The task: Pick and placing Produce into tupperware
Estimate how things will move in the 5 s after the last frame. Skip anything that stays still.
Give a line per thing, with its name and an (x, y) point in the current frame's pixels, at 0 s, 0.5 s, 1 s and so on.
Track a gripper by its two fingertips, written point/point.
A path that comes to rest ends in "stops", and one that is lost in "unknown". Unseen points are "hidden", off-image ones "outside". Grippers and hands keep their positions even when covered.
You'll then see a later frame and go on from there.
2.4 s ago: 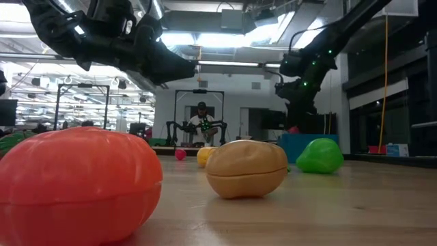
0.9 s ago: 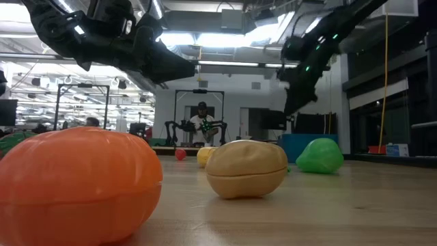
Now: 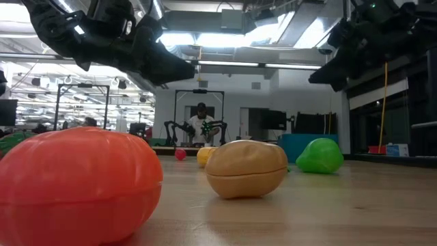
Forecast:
robot's left gripper: (195, 76)/(194, 70) (194, 78)/(194, 73) (193, 81)/(193, 75) (193, 81)/(193, 75) (193, 81)/(193, 75) (188, 80)/(187, 74) (177, 72)/(175, 65) (177, 73)/(176, 67) (168, 80)/(166, 74) stops
robot's right gripper: (311, 80)/(309, 83) (308, 89)/(307, 91) (308, 89)/(307, 91) (305, 84)/(304, 87) (313, 72)/(304, 86) (314, 67)/(304, 88) (308, 73)/(302, 91) (309, 64)/(299, 81) (316, 66)/(302, 80) (321, 87)/(307, 98) (325, 103)/(310, 112)

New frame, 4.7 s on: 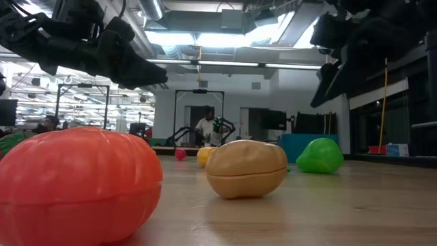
green toy pear: (320, 156) (320, 156) (320, 156) (318, 156) (318, 156) (318, 157) (318, 157) (320, 156) (319, 129) (322, 78) (336, 64)
robot's left gripper: (168, 80)/(166, 74) (167, 82)/(165, 76) (166, 84)/(164, 79) (166, 87)/(163, 81) (165, 88)/(162, 83) (165, 89)/(162, 84) (164, 90)/(161, 85) (164, 90)/(161, 85) (164, 91)/(161, 86) stops
robot's right gripper: (329, 100)/(314, 108) (326, 110)/(311, 118) (330, 141)/(316, 144) (327, 173)/(313, 169) (325, 177)/(312, 171) (319, 176)/(307, 170) (316, 175)/(308, 171) (315, 174)/(309, 171) (313, 139)/(309, 140) (315, 82)/(315, 85) (326, 65)/(324, 72)

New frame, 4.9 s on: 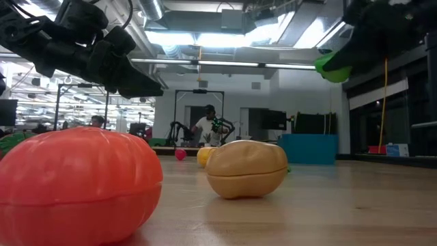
green toy pear: (335, 66) (342, 57) (350, 48) (353, 46) (348, 56) (335, 69) (320, 88) (306, 109) (300, 128) (300, 135) hidden
robot's right gripper: (324, 69)/(323, 76) (346, 42)/(335, 52) (353, 37)/(342, 46) (339, 48)/(338, 54) (334, 58)/(337, 63) (323, 71)/(325, 73) (307, 87)/(309, 88) (296, 115)/(299, 117) (298, 139)/(302, 140) (294, 147)/(299, 148) (292, 147)/(298, 148)

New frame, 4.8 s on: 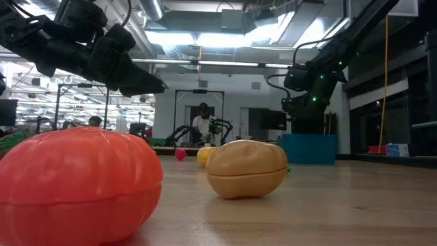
robot's left gripper: (164, 90)/(162, 85) (164, 90)/(162, 85) (164, 90)/(162, 85) (164, 91)/(162, 84) (166, 85)/(164, 77) (165, 73)/(160, 63) (169, 88)/(168, 82) (179, 121)/(180, 121) (178, 141)/(178, 144) (176, 143)/(177, 146) (178, 156)/(178, 159)
robot's right gripper: (292, 147)/(298, 148) (292, 139)/(299, 139) (297, 90)/(303, 96) (317, 44)/(309, 61) (316, 62)/(306, 77) (318, 63)/(307, 73) (307, 62)/(298, 71) (297, 79)/(292, 85) stops

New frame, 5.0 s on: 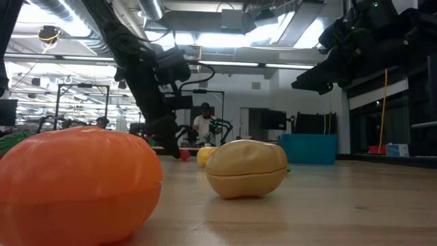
small round red toy fruit: (184, 155) (186, 155) (186, 155) (186, 155) (186, 155) (186, 155) (187, 149) (187, 130) (187, 112) (186, 91) (181, 68)
robot's left gripper: (178, 155)/(178, 158) (181, 156)/(181, 158) (184, 154)/(184, 157) (187, 152)/(188, 155) (188, 151)/(189, 154) (186, 157)/(187, 159) (188, 158)/(189, 161) (188, 158)/(189, 160) (192, 141)/(193, 143) (185, 83)/(186, 82) (187, 70)/(187, 68)

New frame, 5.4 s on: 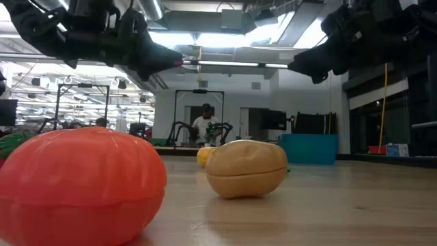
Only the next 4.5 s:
small round red toy fruit: (177, 61) (190, 55) (227, 56) (241, 58) (240, 61) (240, 63) (240, 62) (253, 64) (265, 66) (274, 68)
robot's left gripper: (182, 62)/(182, 58) (197, 57)/(197, 53) (234, 57)/(234, 53) (246, 59)/(246, 55) (245, 62)/(246, 58) (245, 65)/(246, 61) (245, 65)/(246, 59) (245, 68)/(245, 62) (230, 73)/(230, 65) (200, 65)/(198, 56)
robot's right gripper: (293, 59)/(287, 66) (279, 53)/(274, 60) (266, 56)/(262, 62) (253, 53)/(250, 60) (250, 50)/(247, 56) (249, 52)/(249, 52) (250, 50)/(250, 50) (250, 51)/(250, 51) (264, 52)/(264, 52) (290, 52)/(290, 52)

